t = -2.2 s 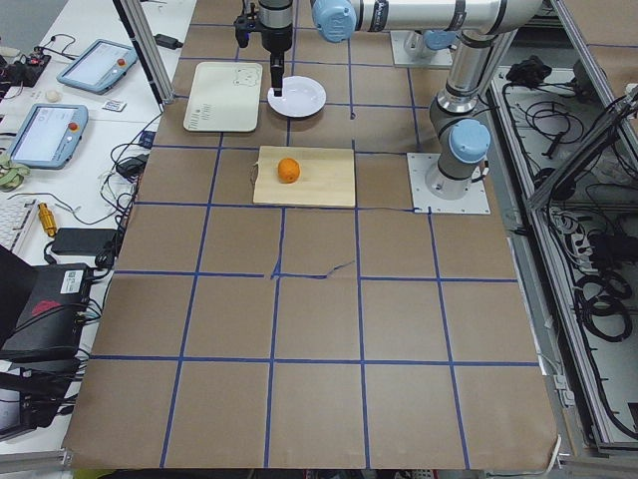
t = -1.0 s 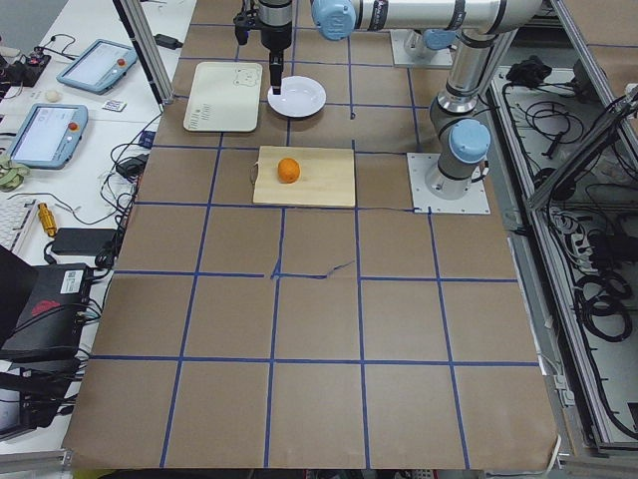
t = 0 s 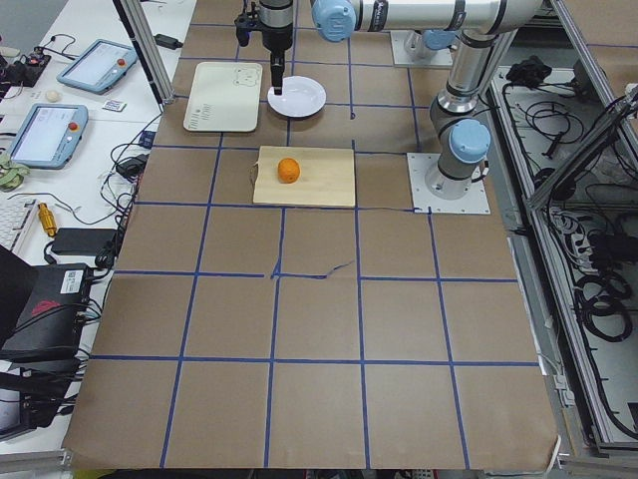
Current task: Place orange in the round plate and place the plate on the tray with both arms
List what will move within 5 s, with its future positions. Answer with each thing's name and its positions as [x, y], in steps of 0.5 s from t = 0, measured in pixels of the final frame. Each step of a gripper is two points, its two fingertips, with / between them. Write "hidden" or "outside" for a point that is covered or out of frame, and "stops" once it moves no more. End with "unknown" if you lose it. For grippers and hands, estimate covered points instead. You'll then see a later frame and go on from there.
orange: [288, 170] [288, 170] [288, 170] [288, 170] [288, 170] [288, 170] [288, 170] [288, 170] [288, 170] [282, 159] [283, 134]
robot's left gripper: [279, 96]/[280, 74] [279, 96]/[279, 75] [279, 99]/[278, 78] [278, 106]/[278, 84] [286, 133]/[284, 112] [295, 159]/[288, 139] [293, 170]/[283, 153] [293, 177]/[284, 159] [294, 178]/[286, 161] [290, 172]/[283, 159] [280, 124]/[270, 112]

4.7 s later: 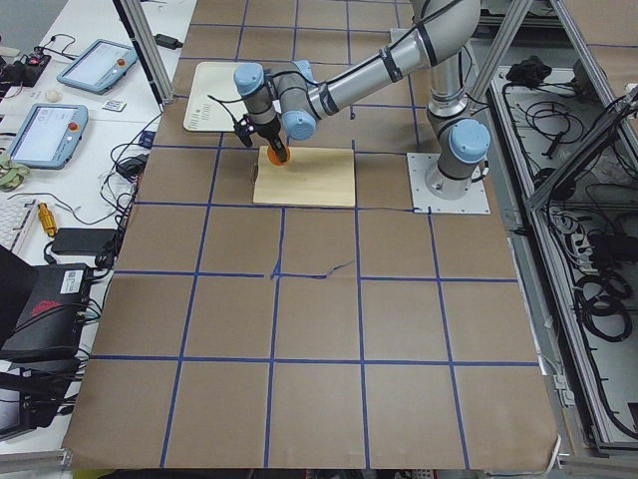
orange: [278, 154] [287, 122] [295, 92] stops
robot's left gripper: [284, 159]/[276, 146] [285, 108]/[275, 95] [302, 98]/[294, 86] [303, 94]/[295, 82] [294, 95]/[284, 78] [277, 107]/[270, 91] [273, 122]/[261, 107] [270, 110]/[267, 91] [286, 97]/[291, 77] [290, 97]/[295, 76] [294, 100]/[299, 80]
robot's right gripper: outside outside outside outside outside outside outside [279, 22]/[284, 16] [283, 61]/[287, 56] [290, 77]/[294, 71] [292, 84]/[295, 79]

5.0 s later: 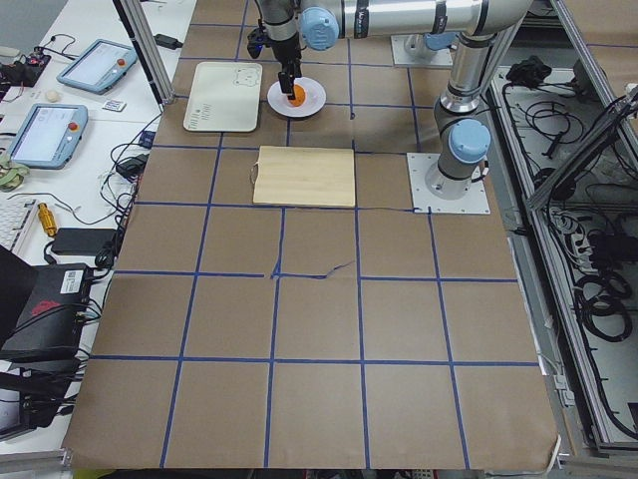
orange: [295, 95] [295, 95] [295, 95] [293, 95] [271, 83] [250, 80] [229, 84] [221, 88] [220, 93] [222, 94] [227, 94]
white round plate: [297, 97] [297, 97] [297, 97] [297, 96] [279, 82] [259, 79] [237, 85] [229, 88] stops
robot's right gripper: [292, 84]/[295, 79] [292, 88]/[295, 83] [294, 91]/[296, 87] [298, 89]/[298, 89] [288, 78]/[289, 78] [258, 64]/[258, 64] [235, 74]/[236, 74] [235, 79]/[236, 79] [231, 60]/[237, 58] [259, 15]/[261, 6] outside

